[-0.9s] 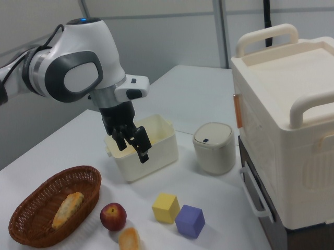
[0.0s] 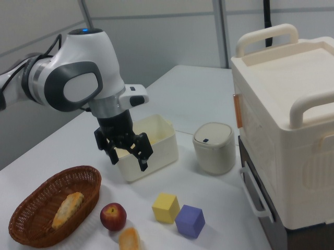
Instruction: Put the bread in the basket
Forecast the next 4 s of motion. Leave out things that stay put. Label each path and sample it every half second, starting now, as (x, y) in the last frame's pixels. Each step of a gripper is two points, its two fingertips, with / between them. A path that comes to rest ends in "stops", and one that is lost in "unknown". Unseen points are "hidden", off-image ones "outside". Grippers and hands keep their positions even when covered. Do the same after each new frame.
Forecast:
small golden bread piece: (130, 243) (130, 243) (130, 243) (130, 243) (130, 243) (114, 217) (93, 202) (74, 207) (55, 212)
gripper: (144, 170)/(117, 164) (141, 205)/(110, 203) (140, 228)/(111, 229) (147, 246)/(118, 247) (142, 248)/(121, 249) (129, 218)/(116, 220) (82, 186)/(69, 187) (58, 177)/(37, 179) (115, 156)/(97, 151)

